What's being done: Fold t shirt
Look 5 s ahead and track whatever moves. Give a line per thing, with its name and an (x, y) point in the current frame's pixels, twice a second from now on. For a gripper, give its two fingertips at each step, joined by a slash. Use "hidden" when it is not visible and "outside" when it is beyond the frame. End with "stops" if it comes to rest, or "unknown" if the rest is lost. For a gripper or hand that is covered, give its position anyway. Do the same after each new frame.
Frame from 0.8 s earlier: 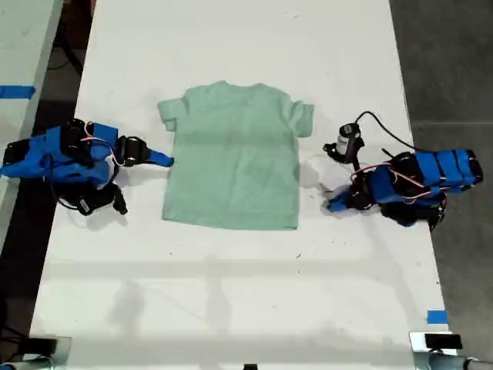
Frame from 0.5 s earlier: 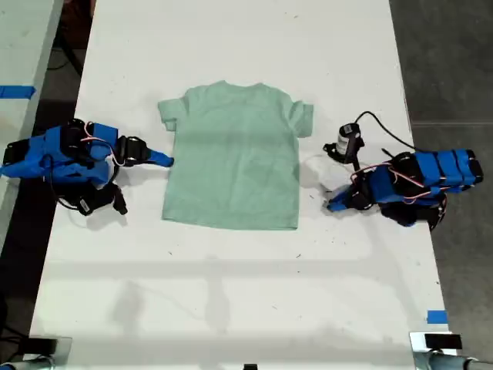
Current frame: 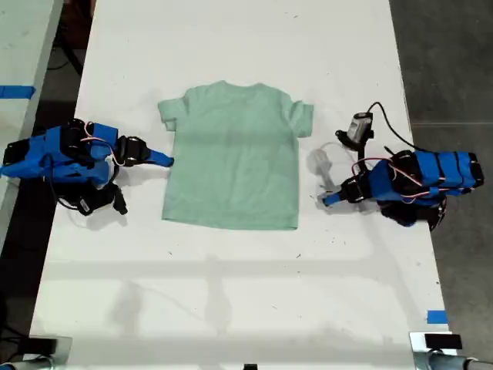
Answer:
robot's right gripper: (330, 201)/(327, 201) (334, 153)/(322, 152) (330, 101)/(311, 97) (317, 112)/(312, 111) (317, 95)/(316, 94) (267, 110)/(265, 110) (261, 116)/(249, 118) (313, 122)/(311, 121) (334, 197)/(334, 197) (333, 194)/(333, 194) (332, 194)/(331, 194)

